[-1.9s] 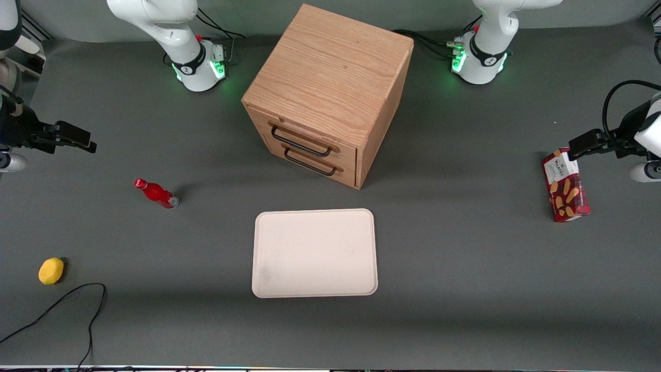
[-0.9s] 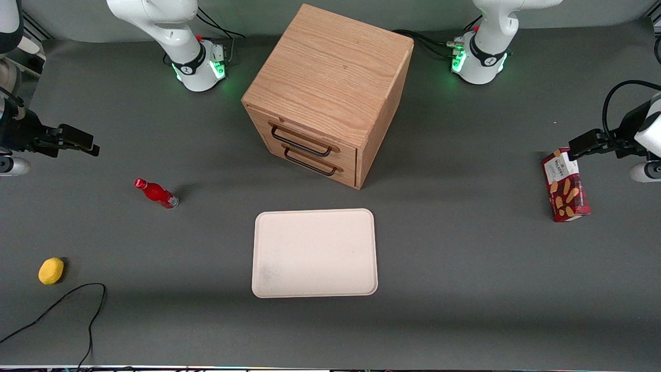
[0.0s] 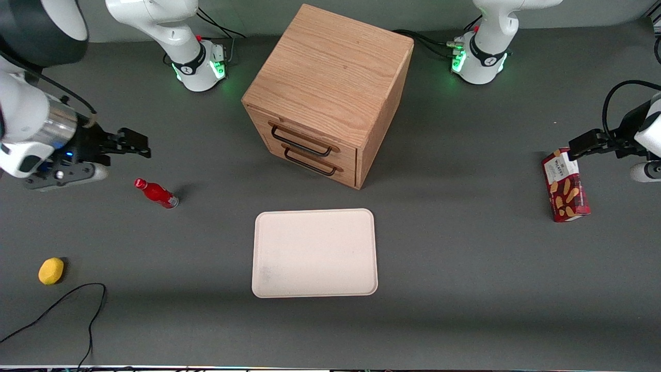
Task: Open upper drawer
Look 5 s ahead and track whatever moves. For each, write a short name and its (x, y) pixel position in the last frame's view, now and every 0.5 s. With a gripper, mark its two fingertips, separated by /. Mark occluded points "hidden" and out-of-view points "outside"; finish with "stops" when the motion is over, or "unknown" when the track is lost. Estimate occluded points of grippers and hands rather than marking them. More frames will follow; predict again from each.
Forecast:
gripper: (112, 162)/(149, 154) (169, 162)/(202, 142) (214, 160)/(235, 130) (240, 169)/(258, 140) (267, 172)/(283, 143) (276, 175)/(290, 145) (286, 173)/(300, 143) (292, 171)/(304, 142) (291, 172)/(303, 143) (290, 176)/(303, 147) (286, 186)/(300, 157)

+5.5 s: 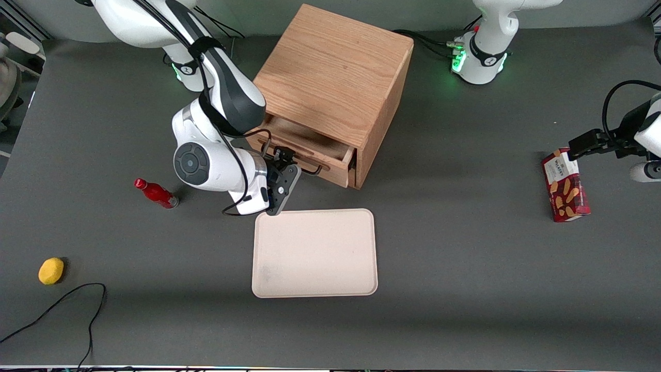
wooden upper drawer with black handle: (315, 115) (311, 121) (307, 128) (305, 134) (302, 139) (298, 144) (297, 148) (295, 151) (293, 156) (291, 158) (288, 164)
gripper: (280, 192)/(295, 163) (273, 199)/(289, 170) (268, 206)/(284, 178) (265, 211)/(282, 183) (258, 219)/(274, 190) (256, 226)/(272, 197) (258, 232)/(273, 202) (255, 236)/(269, 205) (249, 240)/(263, 209) (249, 243)/(263, 212) (243, 247)/(258, 217)

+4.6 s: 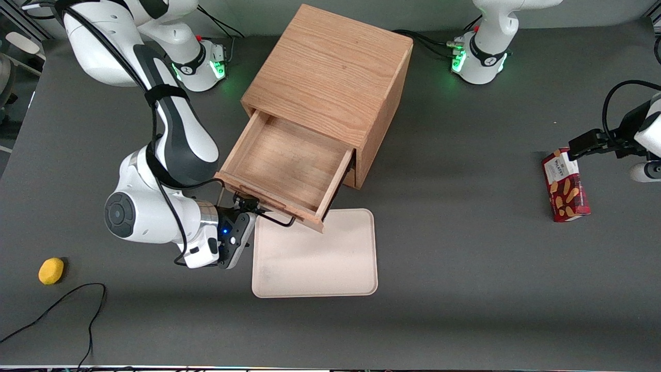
wooden upper drawer with black handle: (291, 158) (288, 164) (287, 166) (284, 172) (281, 177) stops
gripper: (248, 243)/(263, 212) (243, 248)/(258, 218) (243, 251)/(259, 221) (244, 261)/(261, 231) (239, 268)/(256, 237) (236, 271)/(253, 240) (236, 272)/(253, 241) (235, 271)/(251, 240) (222, 265)/(239, 233) (161, 244)/(187, 216) (109, 209)/(145, 194)

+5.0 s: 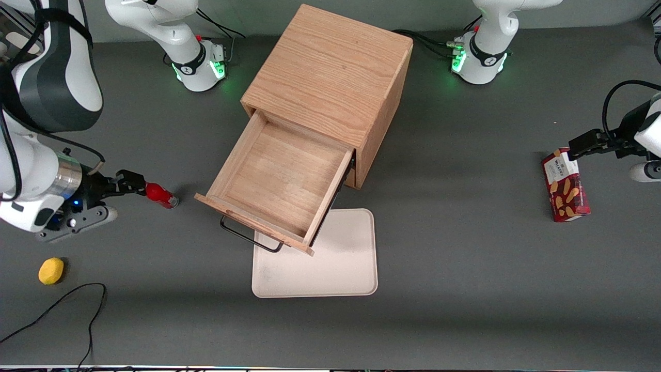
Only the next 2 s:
gripper: (107, 207)/(144, 193) (91, 171)/(127, 169) (82, 158)/(118, 158) (74, 162)/(110, 162) (58, 168)/(94, 168)

